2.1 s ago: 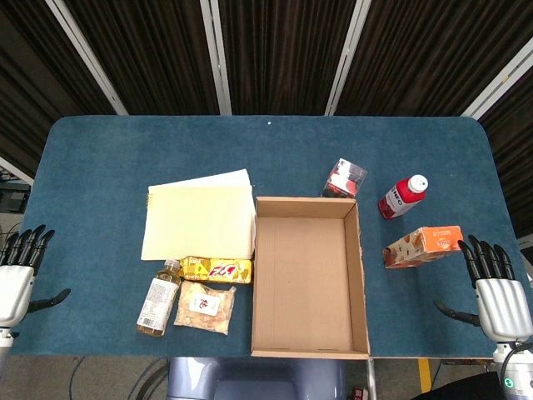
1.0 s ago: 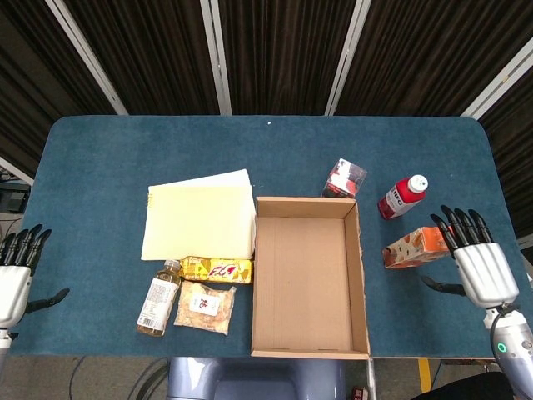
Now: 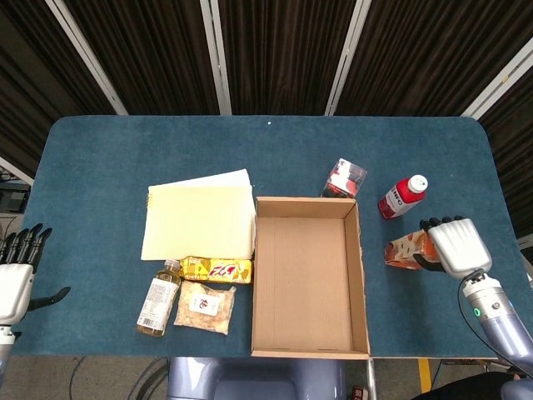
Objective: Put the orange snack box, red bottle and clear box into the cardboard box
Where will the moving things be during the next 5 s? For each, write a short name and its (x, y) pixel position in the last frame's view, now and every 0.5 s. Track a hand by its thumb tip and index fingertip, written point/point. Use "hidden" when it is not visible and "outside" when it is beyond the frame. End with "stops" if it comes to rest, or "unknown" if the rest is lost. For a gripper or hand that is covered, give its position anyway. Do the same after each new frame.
orange snack box: (422, 248) (424, 241) (382, 233) (321, 241) (284, 250) (272, 241) stops
left robot hand: (70, 288)/(52, 228) (69, 290)/(49, 230) (69, 292)/(50, 232) (70, 293)/(53, 233) (73, 294)/(56, 234) (74, 295)/(58, 235) (75, 295)/(59, 236) (78, 295)/(64, 236) (81, 294)/(69, 236) (81, 292)/(69, 235) (84, 294)/(75, 236)
right robot hand: (414, 255)/(421, 225) (411, 250)/(419, 218) (371, 246)/(376, 210) (312, 255)/(312, 217) (291, 267)/(278, 219) (307, 260)/(281, 194) (320, 240)/(297, 175) (344, 219)/(326, 160) (369, 213)/(353, 160) (390, 213)/(375, 162) (403, 211)/(393, 162)

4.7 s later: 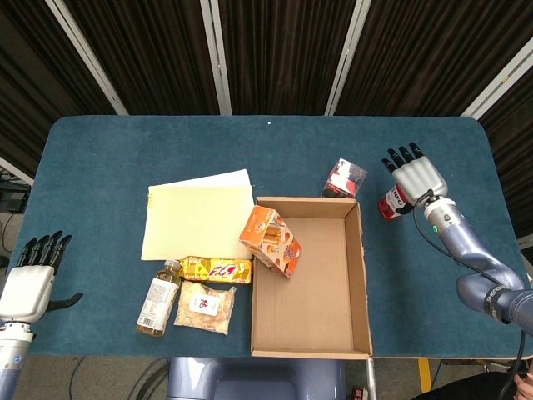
red bottle with white cap: (402, 197) (402, 197) (403, 199) (405, 200) (398, 194) (370, 188) (354, 210) (320, 223) (301, 227) stops
right robot hand: (396, 210)/(382, 159) (408, 211)/(401, 164) (402, 211)/(400, 172) (398, 210)/(400, 176) (390, 205)/(392, 170) (363, 200)/(364, 162) (351, 224)/(343, 182) (347, 234)/(333, 177) (348, 199)/(346, 130) (343, 179)/(346, 115) (333, 183)/(332, 128)

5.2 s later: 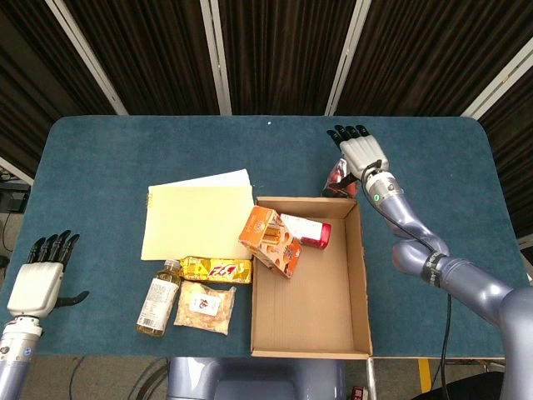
clear box with red contents: (343, 181) (343, 181) (343, 181) (344, 179) (337, 175) (338, 161) (351, 182) (354, 209) (334, 237) (328, 282) (327, 288)
left robot hand: (88, 292)/(79, 235) (89, 289)/(80, 232) (90, 289)/(80, 232) (92, 289)/(83, 233) (88, 290)/(79, 233) (86, 294)/(76, 235) (84, 299)/(72, 239) (83, 303)/(70, 242) (82, 305)/(68, 244) (75, 306)/(59, 245) (73, 304)/(57, 243)
right robot hand: (329, 185)/(327, 132) (328, 191)/(326, 143) (336, 194)/(333, 146) (342, 196)/(342, 155) (336, 194)/(337, 151) (337, 178)/(339, 132) (350, 200)/(350, 151) (353, 228)/(350, 179) (351, 259)/(341, 200) (345, 256)/(336, 191) (345, 231)/(340, 162)

